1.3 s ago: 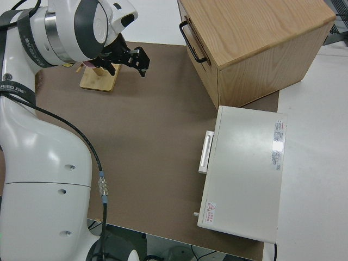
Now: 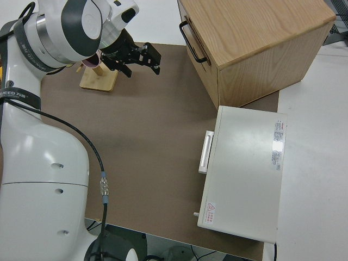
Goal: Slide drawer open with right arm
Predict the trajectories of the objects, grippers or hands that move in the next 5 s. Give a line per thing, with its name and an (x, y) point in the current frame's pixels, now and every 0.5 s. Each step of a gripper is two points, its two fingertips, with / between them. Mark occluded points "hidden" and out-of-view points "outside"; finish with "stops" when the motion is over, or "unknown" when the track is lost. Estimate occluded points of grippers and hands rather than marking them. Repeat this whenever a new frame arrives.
wooden drawer with black handle: (234, 37) (234, 37) (234, 37) (234, 37) (234, 37) (234, 37) (234, 37) (234, 37) (225, 40) (216, 43) (207, 46)
black robot gripper: (158, 74)/(129, 77) (162, 63)/(139, 73) (166, 52)/(149, 69) (162, 48)/(149, 66) (171, 43)/(163, 62) (181, 37)/(178, 57) (190, 33)/(191, 52) (194, 39)/(195, 44) (186, 43)/(187, 47) (176, 47)/(177, 51) (167, 51)/(168, 55)

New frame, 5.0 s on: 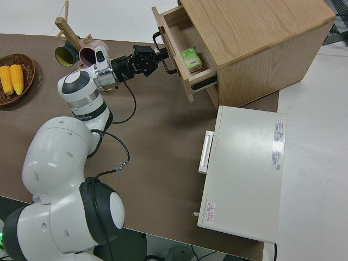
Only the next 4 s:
wooden drawer with black handle: (207, 46) (179, 56) (172, 58) (167, 60) (162, 62) stops
small green box: (191, 60) (160, 71) (153, 73) (148, 75) (142, 77) (143, 78) stops
black robot gripper: (167, 51)/(168, 55) (136, 61)/(137, 65) (129, 64)/(130, 68) (123, 66)/(124, 70) (117, 68)/(119, 72) (109, 69)/(108, 77) (101, 69)/(98, 82) (99, 71)/(91, 84) (122, 75)/(97, 77)

